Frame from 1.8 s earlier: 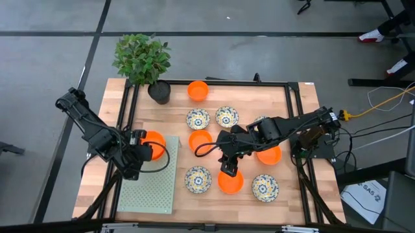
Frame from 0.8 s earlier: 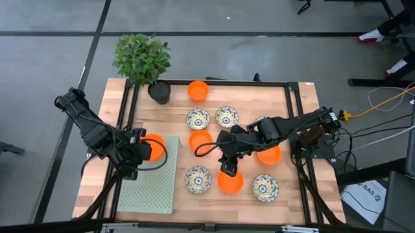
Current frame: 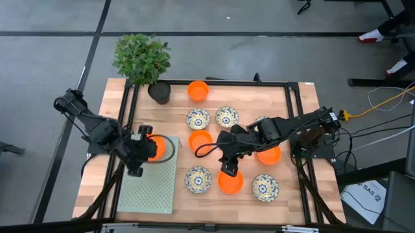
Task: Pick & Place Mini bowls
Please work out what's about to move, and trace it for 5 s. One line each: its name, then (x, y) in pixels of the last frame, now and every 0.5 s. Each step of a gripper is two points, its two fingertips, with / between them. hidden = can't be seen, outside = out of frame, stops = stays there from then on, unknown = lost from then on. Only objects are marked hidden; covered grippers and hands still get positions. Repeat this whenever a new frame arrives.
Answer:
orange mini bowl: (198, 91) (198, 91) (198, 91) (198, 91) (198, 91) (198, 91) (198, 91) (198, 91) (200, 93) (205, 97) (208, 100)
robot's left gripper: (156, 154)/(156, 154) (171, 132)/(171, 132) (191, 115)/(191, 115) (206, 97)/(206, 97) (203, 92)/(204, 97) (203, 97)/(205, 102) (202, 94)/(204, 99) (203, 96)/(204, 100) (204, 100)/(204, 100) (207, 106)/(207, 106) (208, 106)/(208, 108)
robot's right gripper: (220, 160)/(223, 150) (229, 155)/(233, 145) (224, 147)/(228, 139) (230, 133)/(234, 126) (232, 125)/(235, 118) (233, 119)/(237, 112) (232, 118)/(236, 111) stops

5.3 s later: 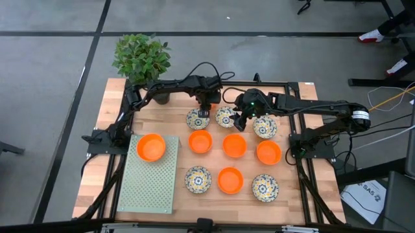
orange mini bowl: (209, 100) (209, 99) (212, 97) (214, 97) (212, 98) (212, 99) (212, 100) (213, 100) (215, 95) (214, 88) (208, 87)
robot's left gripper: (210, 104)/(209, 108) (210, 105)/(210, 105) (214, 101)/(214, 101) (213, 102)/(213, 102) (211, 104)/(211, 104) (213, 102)/(213, 108) (212, 105)/(211, 110) (213, 107)/(213, 108) (216, 103)/(216, 103) (214, 96)/(214, 96) (208, 87)/(208, 87)
robot's right gripper: (230, 116)/(233, 109) (230, 116)/(234, 109) (229, 112)/(233, 105) (230, 99)/(234, 92) stops

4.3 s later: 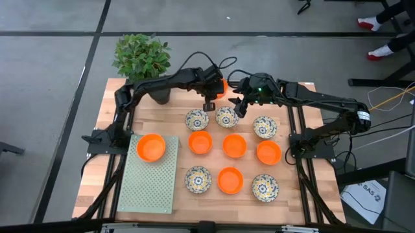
orange mini bowl: (217, 89) (210, 87) (204, 86) (194, 92) (167, 122) (153, 135) (152, 140) (152, 141) (153, 143) stops
robot's left gripper: (217, 97)/(217, 97) (211, 91)/(211, 91) (204, 85)/(204, 85) (190, 104)/(190, 104) (157, 135)/(157, 135) (144, 150)/(144, 150) (142, 152)/(142, 152) (145, 152)/(145, 152) (149, 154)/(148, 154) (149, 156)/(146, 162) (149, 152)/(146, 158)
robot's right gripper: (230, 99)/(234, 91) (230, 99)/(234, 91) (229, 98)/(234, 91) (228, 98)/(234, 93) (223, 125)/(226, 119) (223, 141)/(224, 134) (223, 145)/(224, 138) stops

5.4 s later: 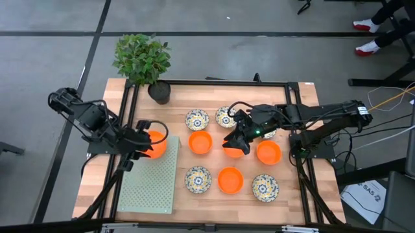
robot's left gripper: (153, 151)/(151, 156) (170, 139)/(168, 145) (189, 131)/(188, 137) (201, 123)/(200, 128) (211, 120)/(210, 125) (211, 121)/(210, 126) (210, 124)/(209, 129) (208, 139)/(205, 143) (204, 147)/(202, 151) (201, 153)/(200, 158) (205, 152)/(204, 155)
robot's right gripper: (223, 145)/(224, 139) (223, 145)/(224, 139) (221, 140)/(224, 135) (222, 138)/(224, 132) (232, 142)/(236, 135) (237, 144)/(241, 137) (238, 144)/(241, 136) (243, 157)/(244, 148) (254, 150)/(256, 142) (251, 154)/(252, 147) (252, 154)/(253, 146)

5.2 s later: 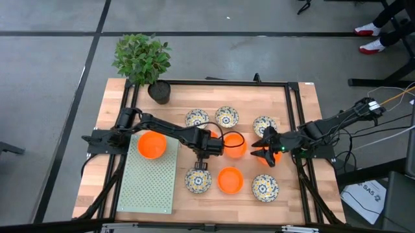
orange mini bowl: (208, 141) (209, 140) (209, 140) (209, 137) (209, 133) (211, 129) (214, 126) (212, 124) (196, 133) (165, 141) (151, 140)
robot's left gripper: (207, 153)/(207, 153) (208, 151)/(208, 151) (208, 151)/(208, 151) (208, 152)/(208, 152) (209, 146)/(209, 146) (208, 140)/(208, 140) (214, 136)/(214, 136) (209, 133)/(209, 133) (190, 144)/(190, 144) (158, 152)/(158, 152) (142, 151)/(142, 151)
robot's right gripper: (251, 153)/(252, 146) (252, 156)/(251, 147) (259, 155)/(256, 145) (263, 153)/(260, 143) (262, 153)/(259, 144) (260, 145)/(258, 136) stops

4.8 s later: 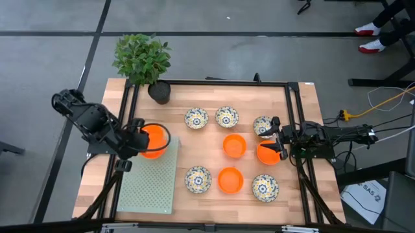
robot's left gripper: (145, 151)/(145, 151) (145, 148)/(145, 149) (147, 157)/(147, 157) (147, 158)/(147, 158) (146, 157)/(146, 158) (147, 157)/(146, 163) (147, 160)/(147, 161) (151, 157)/(151, 158) (151, 158)/(151, 158) (149, 157)/(148, 163) (167, 150)/(165, 157)

